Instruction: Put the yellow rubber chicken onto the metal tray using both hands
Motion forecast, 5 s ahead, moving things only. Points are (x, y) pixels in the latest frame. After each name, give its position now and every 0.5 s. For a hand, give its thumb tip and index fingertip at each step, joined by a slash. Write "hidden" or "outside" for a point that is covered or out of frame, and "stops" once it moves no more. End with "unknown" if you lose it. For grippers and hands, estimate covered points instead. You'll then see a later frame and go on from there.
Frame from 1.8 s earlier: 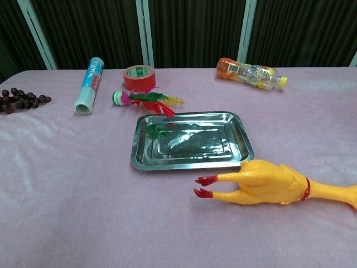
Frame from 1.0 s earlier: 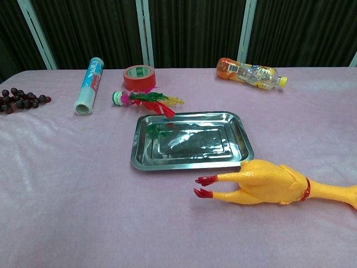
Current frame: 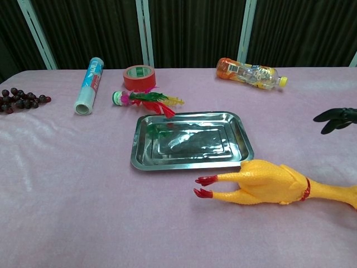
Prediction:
yellow rubber chicken: (283, 185) (283, 185) (283, 185) (280, 184) (274, 178) (270, 164) (257, 150) (231, 149) (225, 130) (220, 119) (219, 118)
left robot hand: outside outside outside outside outside outside outside (56, 111)/(91, 60) (115, 127)/(143, 76) (162, 125)/(178, 83) (188, 128)/(198, 91)
right robot hand: (356, 170)/(314, 120) (347, 202)/(297, 148) (335, 202)/(305, 167) (322, 197)/(308, 176) (314, 186)/(308, 170) (314, 175)/(308, 158) (303, 160)/(297, 142) (272, 151)/(268, 134) (263, 133)/(259, 116) (258, 124)/(254, 106) (258, 122)/(254, 104)

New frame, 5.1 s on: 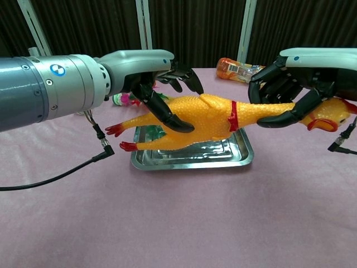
yellow rubber chicken: (219, 118) (222, 116) (226, 111) (227, 110) (230, 109) (231, 108) (233, 109) (238, 108) (249, 108) (236, 107) (204, 111)
left robot hand: (192, 129)/(201, 93) (201, 124)/(202, 93) (204, 117)/(205, 88) (212, 125)/(207, 76) (213, 118)/(205, 84) (215, 113)/(206, 86) (217, 113)/(208, 86) (215, 120)/(209, 77) (193, 109)/(192, 52) (112, 84)/(119, 17) (47, 81)/(58, 11)
right robot hand: (258, 122)/(254, 104) (261, 120)/(257, 102) (264, 117)/(261, 99) (266, 116)/(263, 98) (267, 115)/(264, 97) (269, 115)/(266, 97) (271, 114)/(269, 96) (277, 113)/(275, 95) (287, 114)/(284, 96) (271, 112)/(270, 95) (235, 115)/(235, 101)

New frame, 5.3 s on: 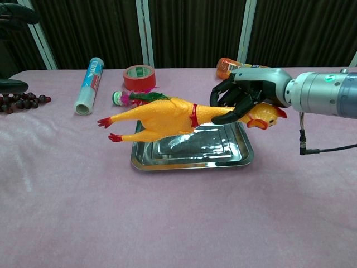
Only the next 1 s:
yellow rubber chicken: (183, 117) (183, 127) (189, 136)
left robot hand: (27, 87)/(38, 20) (29, 91)/(40, 31) (31, 90)/(41, 33)
right robot hand: (213, 120)/(214, 107) (211, 128)/(212, 116) (217, 132)/(209, 103)

